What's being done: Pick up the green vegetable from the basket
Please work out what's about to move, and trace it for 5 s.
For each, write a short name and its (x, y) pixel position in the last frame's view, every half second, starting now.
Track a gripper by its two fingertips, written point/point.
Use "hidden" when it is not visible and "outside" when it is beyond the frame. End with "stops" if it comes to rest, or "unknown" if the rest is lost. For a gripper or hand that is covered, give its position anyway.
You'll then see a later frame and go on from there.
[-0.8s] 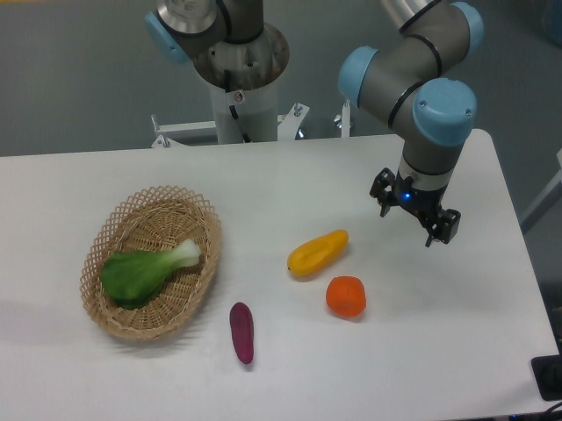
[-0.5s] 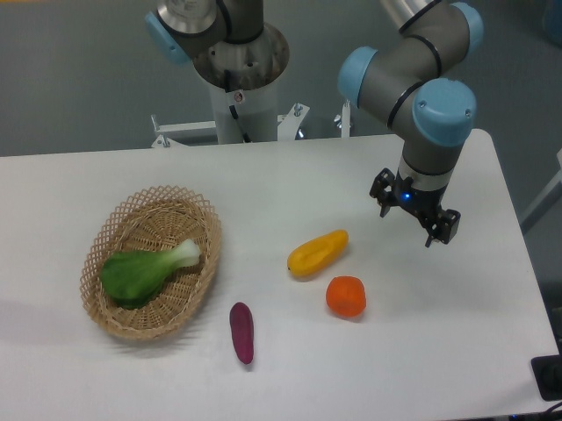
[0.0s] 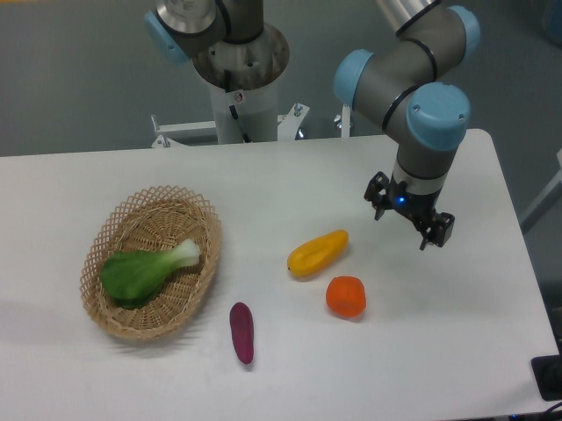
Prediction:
green bok choy: (146, 273) (146, 273) (146, 273) (146, 273) (146, 273) (146, 273) (146, 272) (147, 270) (147, 268) (189, 270) (246, 275)
gripper: (424, 244)/(382, 217) (394, 262)/(352, 236) (330, 277)/(290, 249) (252, 285)/(217, 251) (196, 274)/(169, 238) (184, 274)/(158, 239) (175, 279)/(150, 244) (165, 271)/(156, 258) (161, 264)/(157, 258) (205, 264)/(199, 258) (268, 264)/(260, 258)

